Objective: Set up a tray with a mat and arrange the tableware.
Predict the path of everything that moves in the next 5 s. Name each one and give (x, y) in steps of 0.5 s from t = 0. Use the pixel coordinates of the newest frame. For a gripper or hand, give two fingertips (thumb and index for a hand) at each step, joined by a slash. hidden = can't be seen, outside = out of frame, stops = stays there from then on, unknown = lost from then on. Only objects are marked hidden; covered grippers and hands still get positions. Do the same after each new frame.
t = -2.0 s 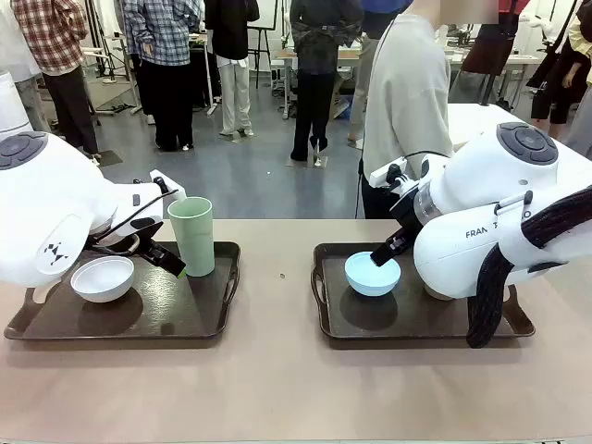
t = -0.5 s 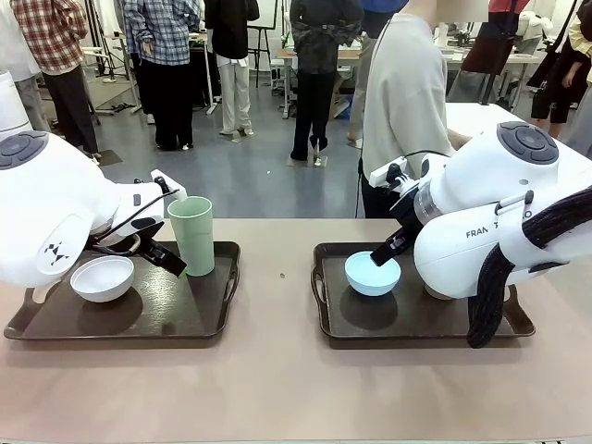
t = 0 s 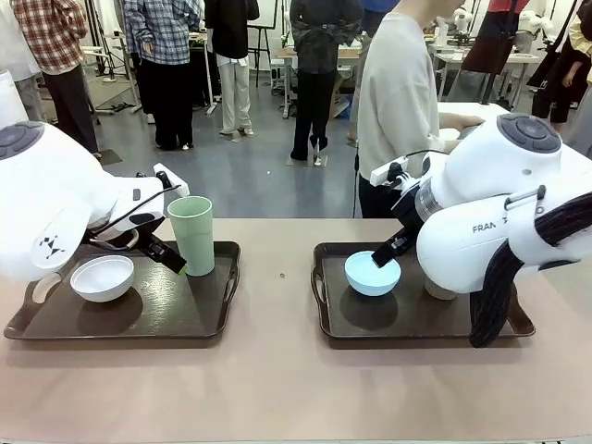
blue cloth mat: hidden hidden (468, 146) (431, 161) (395, 176) (392, 189) (397, 197) (397, 199) (393, 201) (384, 198) (371, 189)
hand on the left: outside (475, 137)/(481, 142) (460, 143)/(462, 151) (412, 153)/(412, 161) (364, 163)/(363, 172) (357, 171)/(355, 181) (360, 176)/(357, 186) (361, 178)/(356, 188) (357, 179)/(352, 187) (347, 174)/(344, 183) (334, 176)/(330, 185)
hand on the right: (478, 125)/(487, 122) (472, 128)/(483, 125) (463, 135)/(475, 133) (439, 150)/(449, 151) (415, 164)/(424, 169) (420, 177)/(430, 184) (429, 186)/(440, 194) (431, 188)/(442, 197) (428, 189)/(438, 199) (419, 189)/(429, 198) (401, 169)/(412, 180)
robot's left gripper: (180, 269)/(152, 248) (141, 275)/(113, 250) (86, 280)/(53, 254) (86, 274)/(55, 254) (51, 249)/(38, 255) outside outside stops
robot's right gripper: (410, 242)/(378, 263) (459, 251)/(420, 270) (517, 253)/(468, 270) (510, 260)/(468, 268) (574, 266)/(544, 246) outside outside stops

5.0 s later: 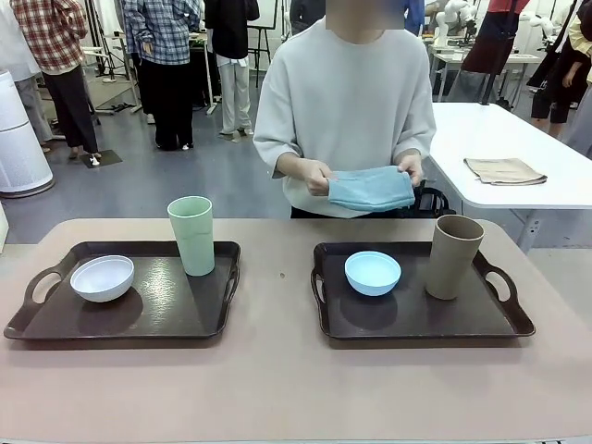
blue cloth mat: (371, 189) (383, 175) (397, 179) (400, 189) (394, 195) (387, 198) (386, 200) (386, 205) (386, 207) (395, 194) (398, 175)
hand on the left: (334, 176)/(330, 185) (351, 187)/(344, 194) (371, 187)/(367, 196) (381, 166)/(380, 178) (388, 145)/(386, 157) (386, 152)/(383, 159) (386, 155)/(384, 162) (383, 164)/(382, 171) (361, 175)/(363, 182) (340, 163)/(346, 170) (341, 125)/(349, 129)
hand on the right: (401, 169)/(412, 180) (399, 137)/(413, 145) (405, 135)/(418, 141) (402, 144)/(414, 148) (394, 147)/(402, 154) (392, 150)/(393, 161) (390, 153)/(392, 165) (397, 163)/(398, 173) (423, 173)/(422, 182) (443, 153)/(445, 160) (445, 143)/(450, 149)
robot's left gripper: outside outside (72, 231)/(43, 254) (179, 248)/(137, 260) (247, 261)/(201, 265) (247, 260)/(201, 265) (287, 236)/(240, 235) (327, 243)/(281, 237) (346, 253)/(303, 244) (353, 266)/(311, 254) (353, 266)/(312, 254)
robot's right gripper: outside outside (582, 259)/(583, 258) (567, 242)/(590, 253) (560, 250)/(586, 257) (558, 249)/(584, 256) (513, 219)/(536, 237) (504, 219)/(528, 242) (491, 230)/(514, 254) (475, 239)/(497, 262) (474, 238)/(495, 261)

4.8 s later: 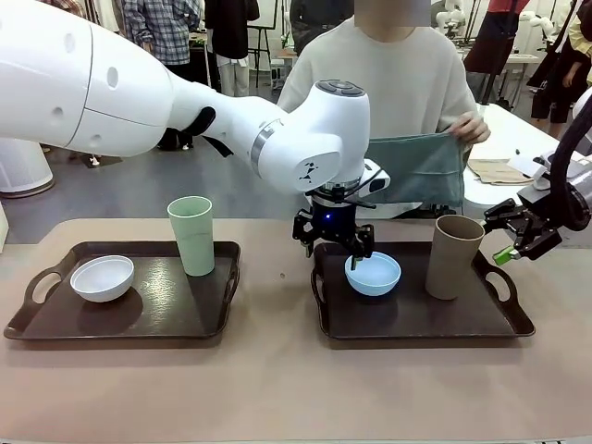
light blue bowl: (373, 273) (373, 273) (373, 273) (373, 273) (373, 273) (373, 273) (373, 273) (373, 268) (373, 265) (379, 241) (391, 182)
brown cup: (452, 256) (452, 256) (452, 256) (452, 257) (451, 258) (449, 258) (446, 257) (446, 257) (448, 253) (461, 219) (490, 147)
blue cloth mat: (403, 176) (390, 174) (385, 169) (387, 177) (391, 188) (391, 189) (392, 190) (389, 194) (388, 193) (388, 176) (385, 141)
hand on the left: (338, 142)/(344, 147) (347, 101)/(356, 103) (371, 98)/(382, 95) (378, 112)/(390, 107) (381, 131)/(393, 124) (387, 141)/(396, 136) (388, 145)/(393, 139) (381, 146)/(385, 145) (360, 147)/(365, 146) (329, 132)/(335, 128) (295, 91)/(301, 86)
hand on the right: (450, 130)/(455, 135) (438, 162)/(442, 169) (409, 156)/(418, 170) (402, 148)/(410, 163) (400, 139)/(406, 154) (402, 139)/(401, 149) (399, 141)/(399, 150) (391, 145)/(393, 152) (411, 149)/(415, 155) (447, 130)/(450, 135) (476, 75)/(474, 83)
robot's left gripper: (352, 265)/(311, 254) (357, 256)/(315, 248) (363, 244)/(321, 242) (364, 253)/(324, 254) (370, 262)/(331, 262) (366, 266)/(327, 264) (350, 268)/(343, 267) (348, 268)/(346, 268) (352, 263)/(349, 263) (347, 253)/(345, 253) (359, 181)/(356, 181)
robot's right gripper: (474, 239)/(495, 261) (471, 239)/(490, 261) (461, 244)/(475, 267) (456, 250)/(471, 273) (444, 258)/(461, 281) (437, 263)/(453, 286) (435, 272)/(437, 276) (435, 274)/(435, 275) (433, 269)/(439, 278) (442, 234)/(454, 253) (472, 153)/(484, 172)

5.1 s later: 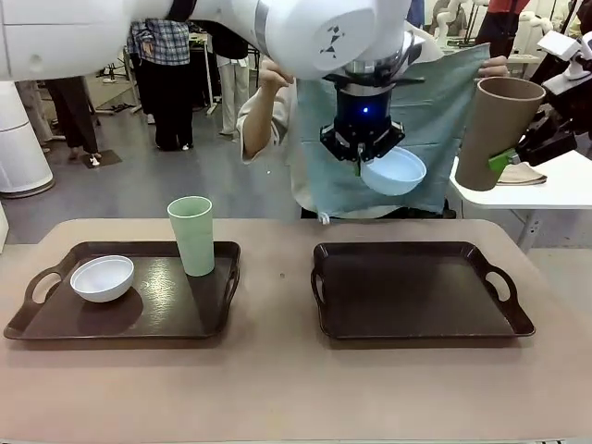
light blue bowl: (393, 170) (393, 170) (393, 171) (393, 171) (393, 171) (393, 171) (394, 171) (396, 172) (381, 225) (380, 240) (379, 247)
brown cup: (496, 132) (498, 135) (498, 135) (498, 135) (498, 135) (498, 134) (497, 135) (497, 137) (479, 199) (474, 220) (469, 230)
blue cloth mat: (385, 134) (381, 178) (415, 239) (422, 278) (421, 288) (420, 298) (419, 303) stops
hand on the left: (289, 83)/(294, 78) (303, 135)/(312, 128) (316, 220)/(320, 227) (322, 280)/(318, 290) (316, 256)/(310, 265) (310, 233)/(302, 241) (304, 219)/(295, 227) (298, 220)/(291, 229) (307, 216)/(302, 226) (304, 219)/(299, 228) (348, 216)/(346, 224)
hand on the right: (482, 64)/(479, 72) (465, 135)/(472, 141) (529, 220)/(536, 228) (549, 284)/(566, 290) (511, 255)/(525, 261) (473, 226)/(484, 233) (440, 212)/(449, 219) (415, 218)/(422, 227) (423, 216)/(429, 223) (418, 216)/(424, 223) (430, 191)/(436, 193)
robot's left gripper: (360, 173)/(358, 173) (360, 170)/(357, 170) (360, 171)/(357, 171) (360, 171)/(357, 171) (360, 171)/(357, 171) (360, 171)/(357, 171) (360, 171)/(357, 171) (362, 172)/(360, 172) (354, 223)/(351, 223) (352, 243)/(350, 243) (352, 250)/(350, 250)
robot's right gripper: (475, 148)/(487, 167) (477, 150)/(489, 169) (477, 149)/(490, 167) (477, 149)/(489, 167) (477, 149)/(489, 167) (477, 149)/(489, 167) (477, 149)/(489, 167) (476, 153)/(489, 171) (462, 206)/(477, 224) (458, 229)/(472, 245) (457, 230)/(472, 248)

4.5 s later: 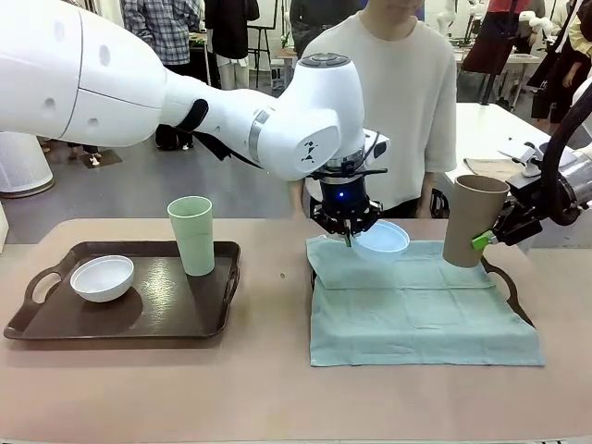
light blue bowl: (380, 240) (379, 247) (378, 255) (377, 260) (376, 263) stops
brown cup: (474, 220) (469, 230) (464, 239) (460, 246) (458, 249) (457, 252) stops
beige cloth mat: (505, 171) (505, 171) (505, 171) (505, 171) (505, 171) (505, 171) (504, 171) (495, 165) (480, 155) (457, 153) (420, 160)
hand on the left: (304, 219)/(299, 228) (348, 216)/(346, 224) (391, 214)/(394, 220) (432, 205)/(437, 211) (469, 189)/(474, 196) (505, 173)/(511, 180) (515, 168)/(518, 178) (500, 161)/(502, 172) (480, 150)/(485, 159) (452, 147)/(457, 154) (402, 151)/(407, 158)
hand on the right: (418, 216)/(424, 223) (430, 191)/(436, 193) (442, 166)/(449, 163) (454, 152)/(462, 147) (465, 154)/(473, 150) (477, 156)/(485, 154) (482, 156)/(492, 155) (475, 149)/(486, 148) (463, 139)/(475, 137) (450, 136)/(462, 135) (425, 139)/(435, 142)
robot's left gripper: (352, 243)/(350, 243) (352, 250)/(350, 250) (355, 259)/(353, 260) (351, 264)/(349, 264) (367, 264)/(339, 265) (364, 264)/(339, 264) (373, 254)/(332, 255) (363, 235)/(320, 233) (326, 210)/(280, 196) (300, 186)/(250, 173) (303, 188)/(252, 176)
robot's right gripper: (458, 229)/(472, 245) (457, 230)/(472, 248) (449, 243)/(465, 264) (442, 254)/(459, 275) (439, 261)/(456, 283) (446, 254)/(463, 279) (466, 247)/(481, 268) (517, 235)/(525, 250) (516, 214)/(498, 227) (519, 191)/(486, 204) (516, 190)/(482, 203)

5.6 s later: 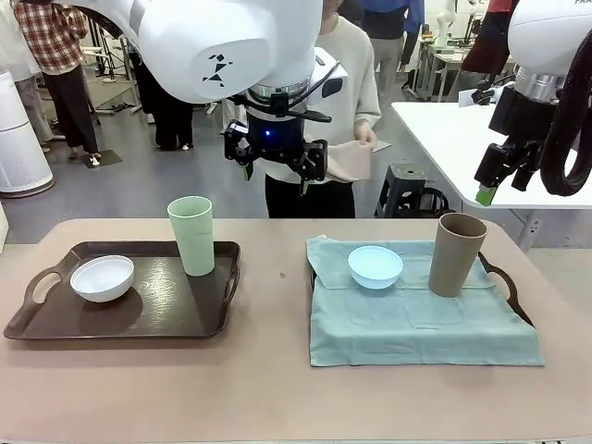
beige cloth mat: (344, 161) (276, 167) (213, 171) (171, 180) (152, 194) (146, 198) (142, 200) (138, 201) (151, 198) (160, 187) (168, 182)
hand on the left: (312, 142)/(315, 151) (253, 138)/(251, 146) (199, 148)/(190, 149) (158, 156)/(148, 155) (129, 166)/(117, 167) (115, 172)/(103, 177) (107, 175)/(95, 181) (103, 176)/(91, 181) (117, 173)/(103, 178) (130, 159)/(118, 163) (147, 151)/(139, 155)
hand on the right: (364, 141)/(372, 146) (304, 152)/(309, 160) (245, 165)/(247, 171) (205, 172)/(204, 182) (191, 185)/(191, 193) (188, 183)/(190, 191) (184, 183)/(188, 191) (180, 183)/(185, 191) (193, 180)/(197, 190) (207, 179)/(211, 188) (196, 168)/(195, 178)
robot's left gripper: (301, 188)/(251, 175) (301, 188)/(251, 175) (289, 171)/(235, 168) (147, 182)/(94, 194) (61, 194)/(5, 214) (62, 199)/(5, 219) outside outside outside stops
robot's right gripper: (517, 190)/(483, 203) (517, 190)/(483, 203) (548, 197)/(511, 209) outside/(582, 231) outside outside outside outside outside stops

